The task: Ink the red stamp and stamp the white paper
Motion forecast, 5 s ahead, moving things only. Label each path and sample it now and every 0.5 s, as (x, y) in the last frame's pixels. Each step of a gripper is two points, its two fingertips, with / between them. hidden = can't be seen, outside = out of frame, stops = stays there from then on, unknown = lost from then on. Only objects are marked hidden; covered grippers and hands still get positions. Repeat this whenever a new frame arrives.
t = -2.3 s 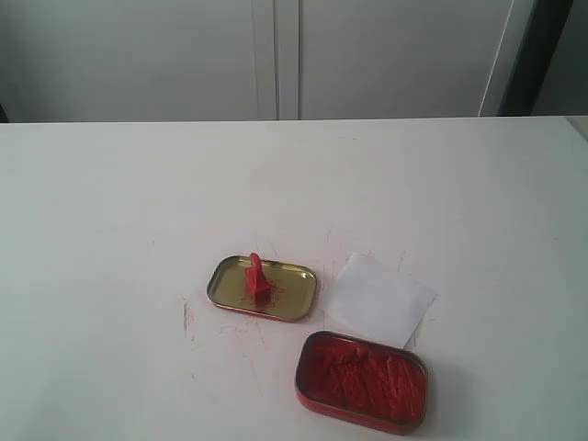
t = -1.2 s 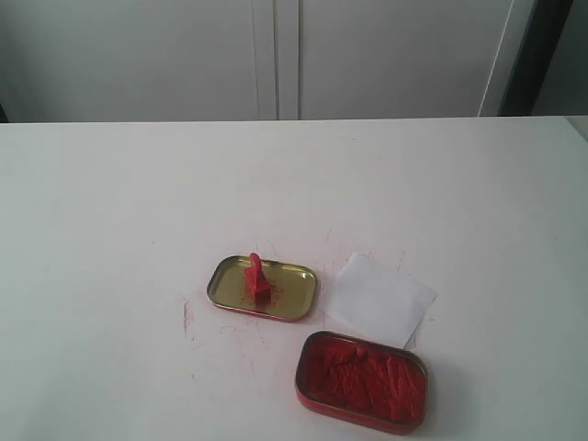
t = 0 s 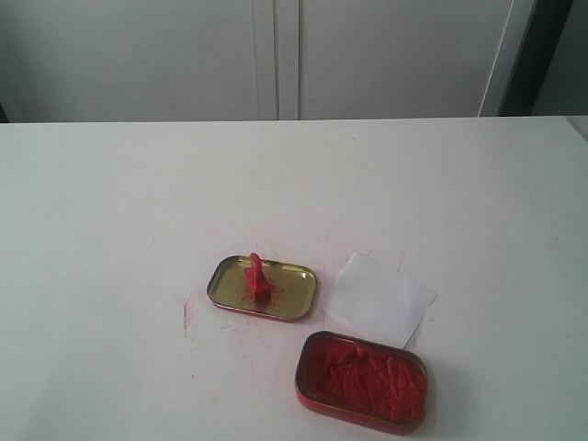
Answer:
robot's right gripper: outside outside outside (581, 280)/(581, 280) (562, 288)/(562, 288) (555, 292)/(555, 292) (552, 279)/(552, 279) (530, 254)/(530, 254) (451, 246)/(451, 246) (361, 247)/(361, 247) (289, 246)/(289, 246)

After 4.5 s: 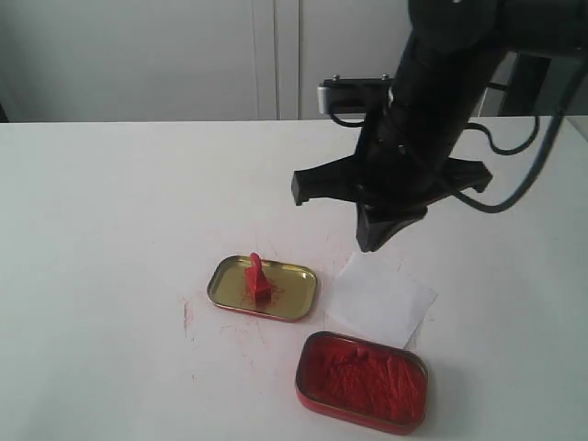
red stamp: (257, 280) (257, 280) (257, 280) (257, 280) (258, 280) (259, 280) (260, 279) (258, 271) (266, 266) (299, 283) (339, 323)
robot's right gripper: (361, 247)/(361, 247) (289, 246)/(289, 246) (258, 247)/(258, 247) (247, 253)/(254, 251) (245, 263)/(266, 257) (249, 280)/(270, 273) (255, 279)/(264, 277) (253, 272)/(263, 269) (261, 265)/(271, 263) (292, 282)/(302, 278) (345, 330)/(356, 326)

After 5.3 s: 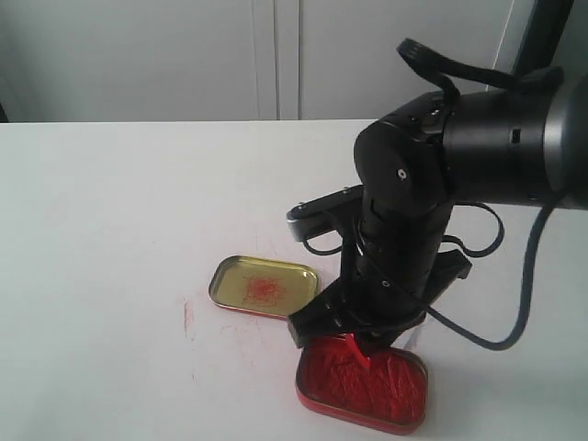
red stamp: (363, 346) (398, 353) (403, 359) (400, 363) (400, 367) (402, 369) (407, 369) (411, 367) (411, 360) stops
robot's right gripper: (365, 349)/(375, 344) (396, 368)/(406, 363) (399, 367)/(410, 362) (394, 371)/(404, 366) (398, 386)/(408, 381) (397, 385)/(407, 380) (401, 377)/(411, 372) (401, 372)/(411, 367) (400, 363)/(410, 358) stops

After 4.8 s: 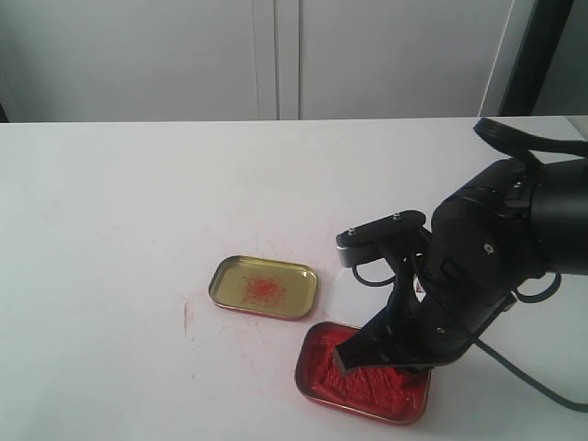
red stamp: (408, 361) (407, 362) (402, 363) (397, 360) (394, 358) (393, 358) (388, 353) (382, 337) (374, 306) (367, 275) (380, 272)
red ink pad tin: (362, 373) (361, 374) (358, 375) (354, 370) (351, 368) (349, 369) (350, 373) stops
robot's right gripper: (397, 366)/(408, 361) (395, 368)/(406, 364) (393, 368)/(403, 364) (389, 365)/(400, 361) (386, 362)/(396, 358) (385, 361)/(395, 357) (382, 357)/(393, 354) (367, 329)/(378, 326) (367, 273)/(378, 270) (363, 278)/(373, 275) (375, 278)/(385, 275)

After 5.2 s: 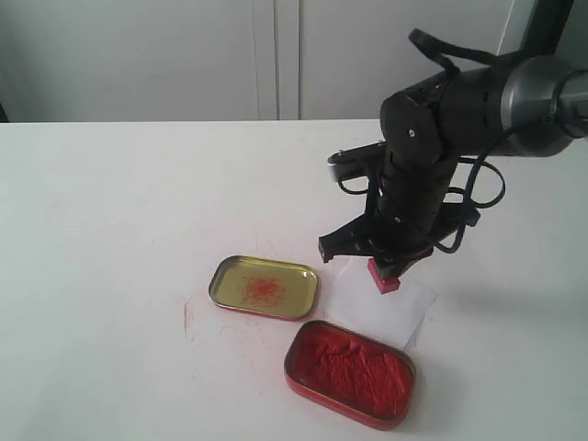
red stamp: (385, 271) (371, 277) (370, 283) (369, 290) (369, 290) (369, 290) (370, 292) (373, 295) (376, 298) (375, 290) (372, 274)
robot's right gripper: (380, 274)/(390, 271) (367, 279)/(376, 277) (365, 294)/(375, 292) (368, 307)/(377, 305) (367, 310)/(376, 308) (367, 310)/(376, 308) (365, 310)/(374, 308) (365, 305)/(374, 304) (367, 301)/(376, 299) (370, 288)/(380, 286) (370, 270)/(380, 268)

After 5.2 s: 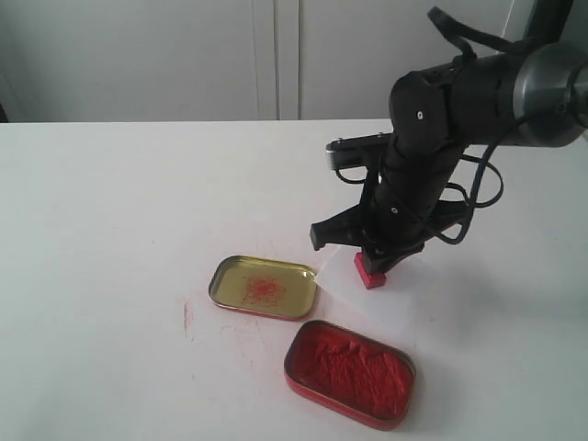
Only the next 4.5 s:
red stamp: (371, 267) (369, 276) (368, 300) (363, 276) (319, 266) (262, 293) (221, 336) (211, 365) (214, 373) (225, 366)
white paper: (373, 284) (375, 294) (373, 306) (369, 300) stops
robot's right gripper: (367, 269)/(377, 268) (365, 278)/(374, 276) (362, 301)/(372, 300) (357, 276)/(368, 275) (317, 269)/(327, 270) (256, 281)/(267, 281) (207, 336)/(218, 336) (204, 363)/(215, 363) (203, 365)/(220, 365) (226, 359)/(252, 354)

